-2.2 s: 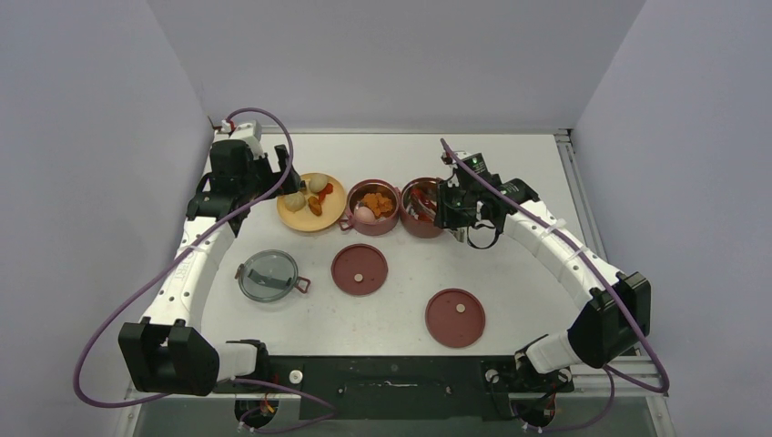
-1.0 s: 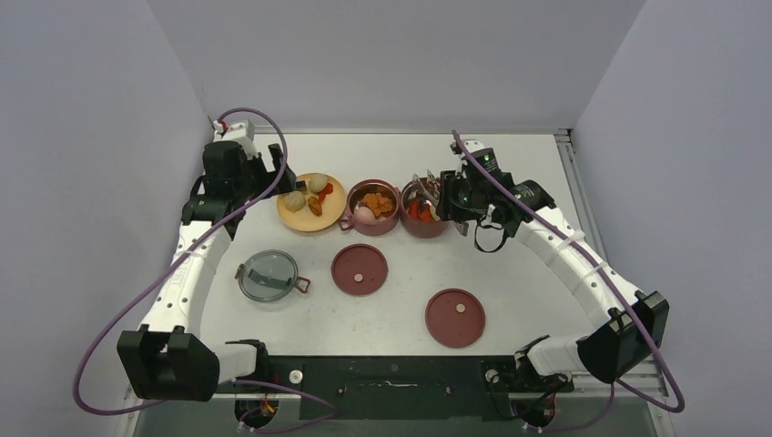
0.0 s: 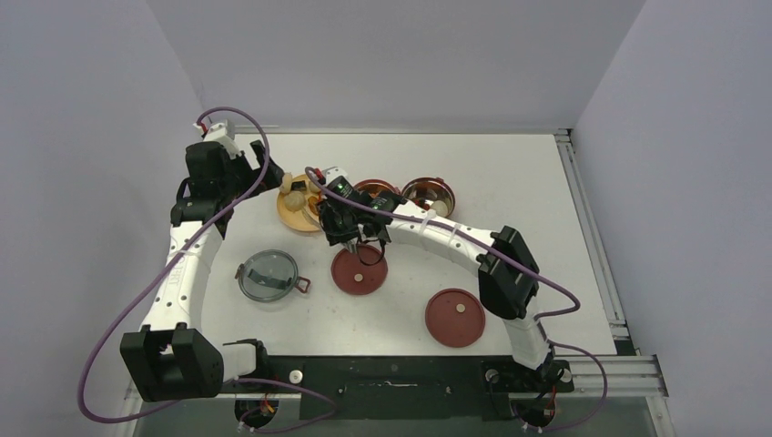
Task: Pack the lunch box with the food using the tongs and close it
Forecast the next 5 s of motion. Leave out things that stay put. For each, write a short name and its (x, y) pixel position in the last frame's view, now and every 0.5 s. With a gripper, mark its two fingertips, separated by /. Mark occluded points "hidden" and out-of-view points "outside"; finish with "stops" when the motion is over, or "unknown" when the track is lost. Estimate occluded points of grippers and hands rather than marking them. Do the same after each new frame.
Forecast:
robot's right gripper: (329, 237)/(341, 231) (330, 231)/(342, 225) (331, 235)/(343, 230) (327, 232)/(338, 228) (329, 234)/(338, 230) (329, 228)/(339, 225) (331, 226)/(340, 222) (330, 216)/(339, 213) (331, 214)/(340, 211) (321, 225)/(332, 222) (319, 234)/(333, 230)

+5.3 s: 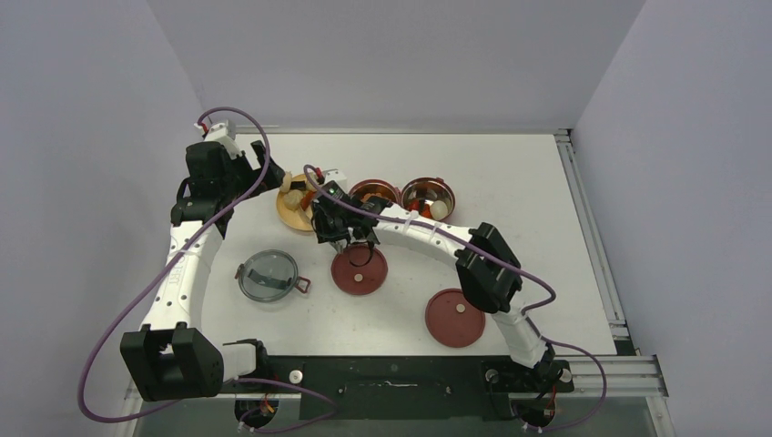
metal tongs: (322, 220) (325, 222) (327, 222) (331, 221) (340, 215) (385, 197) (432, 199) (445, 211) (447, 215) (449, 217) (434, 209)
orange-brown chicken wing: (308, 199) (311, 199) (312, 197) (314, 196) (321, 187) (366, 165) (415, 170) (430, 187) (432, 191) (433, 193) hidden
robot's right gripper: (319, 236)/(332, 232) (324, 238)/(338, 234) (327, 236)/(336, 234) (329, 235)/(338, 233) (336, 228)/(344, 225) (367, 203)/(377, 201) (439, 213)/(448, 212) (445, 222)/(454, 222) (449, 225)/(458, 225) (447, 225)/(460, 225) (438, 214)/(451, 213)

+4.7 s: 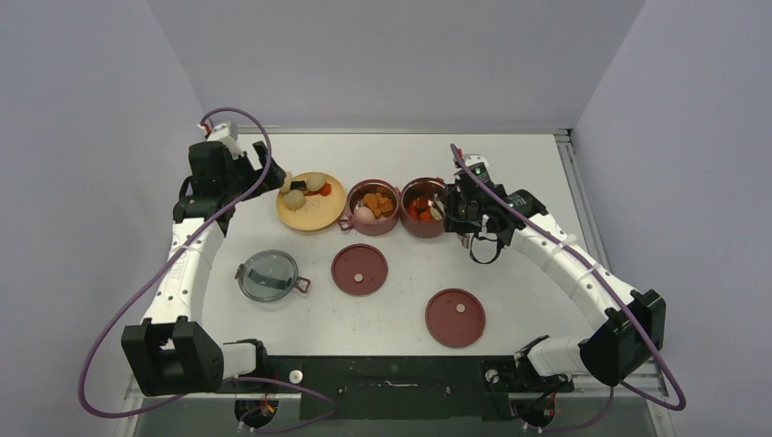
metal tongs: (450, 217) (420, 202) (376, 202) (342, 202) (340, 196) (338, 196) (337, 199) (337, 200) (336, 200) (341, 192) (373, 191)
round beige bun: (315, 182) (315, 182) (315, 182) (315, 182) (315, 182) (315, 182) (315, 182) (315, 182) (315, 182) (319, 169) (353, 164)
robot's right gripper: (446, 224)/(459, 223) (412, 212)/(424, 211) (354, 217)/(366, 214) (339, 209)/(353, 207) (338, 203)/(351, 201) (337, 206)/(350, 204) (334, 206)/(346, 204) (333, 208)/(344, 206) (335, 209)/(341, 208) (336, 202)/(342, 201) (391, 184)/(398, 183)

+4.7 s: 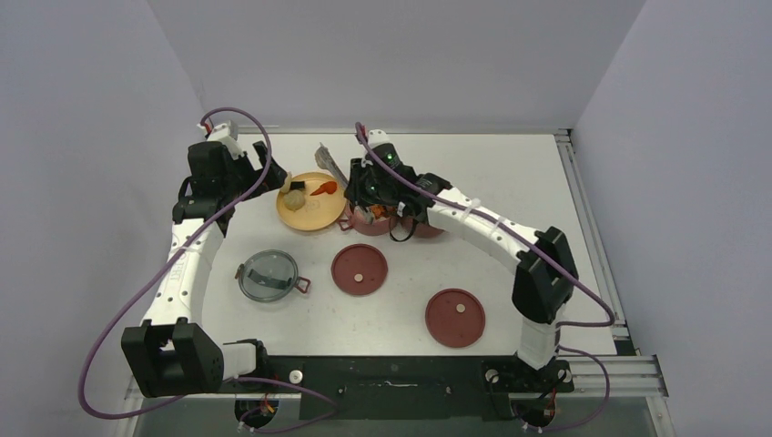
metal tongs: (346, 185) (397, 197) (438, 209) (432, 224) (434, 225) (438, 213) (414, 204) (346, 206) (317, 208) (309, 205) (307, 204)
round beige bun: (323, 158) (379, 169) (423, 182) (415, 199) (423, 200) (423, 208) (423, 208) hidden (423, 208) stops
robot's right gripper: (347, 194)/(353, 192) (429, 192)/(436, 192) (437, 219)/(444, 219) (430, 232)/(436, 232) (430, 231)/(447, 231) (437, 217)/(455, 216) (416, 211)/(432, 209) (343, 217)/(356, 215) (310, 216)/(322, 216) (307, 214)/(319, 215) (304, 213)/(317, 214)

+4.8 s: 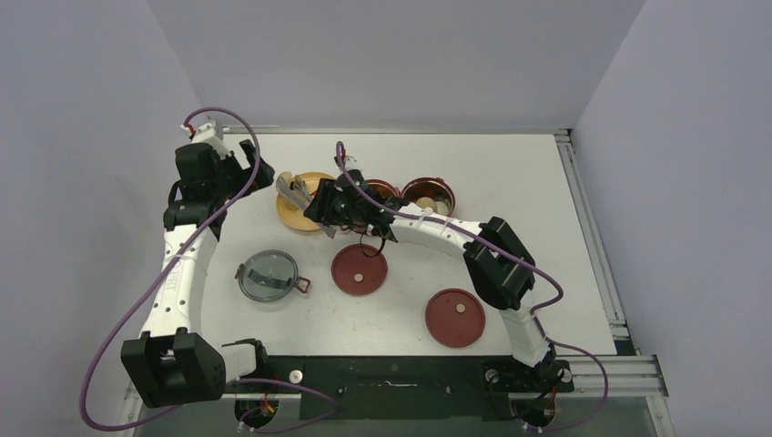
metal tongs: (308, 204) (305, 205) (304, 204) (312, 207) (319, 210) (332, 214) (345, 216) (388, 211) (438, 219) (437, 229) (436, 226)
pale dumpling: (285, 181) (285, 181) (282, 180) (289, 183) (297, 186) (306, 191) (319, 190) (366, 176) (423, 184) (422, 198) (426, 194)
robot's right gripper: (305, 214)/(318, 215) (304, 214)/(316, 215) (304, 212)/(313, 213) (305, 212)/(312, 213) (318, 222)/(324, 222) (334, 228)/(340, 228) (349, 231)/(355, 230) (391, 219)/(398, 218) (435, 228)/(443, 229) (434, 239)/(441, 239) (427, 236)/(446, 236)

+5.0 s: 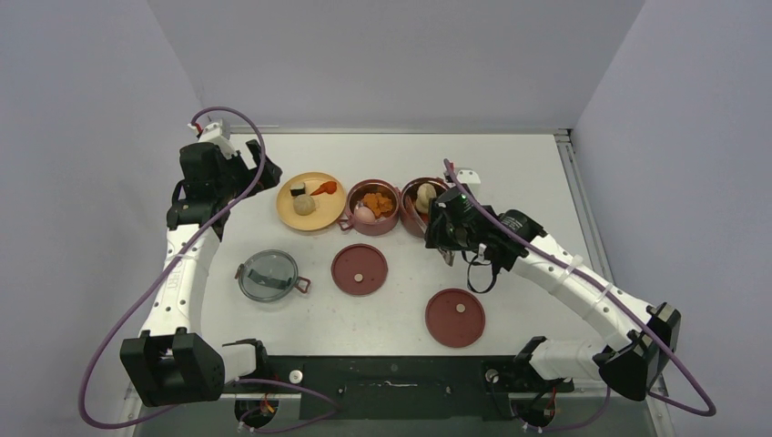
metal tongs: (435, 226) (437, 219) (433, 219) (441, 216) (450, 213) (450, 209) (435, 206) (435, 208) (437, 206) (440, 204) (450, 204)
pale dumpling: (426, 194) (414, 202) (414, 201) (415, 198) (416, 194) (417, 191) (419, 190) (419, 190) hidden hidden (442, 176)
robot's right gripper: (427, 236)/(446, 236) (433, 224)/(449, 224) (425, 227)/(439, 226) (445, 233)/(459, 232) (450, 221)/(463, 220) (443, 209)/(456, 208) (430, 215)/(445, 213) (427, 220)/(443, 217) (421, 225)/(435, 218) (430, 224)/(438, 221) (450, 210)/(458, 209)

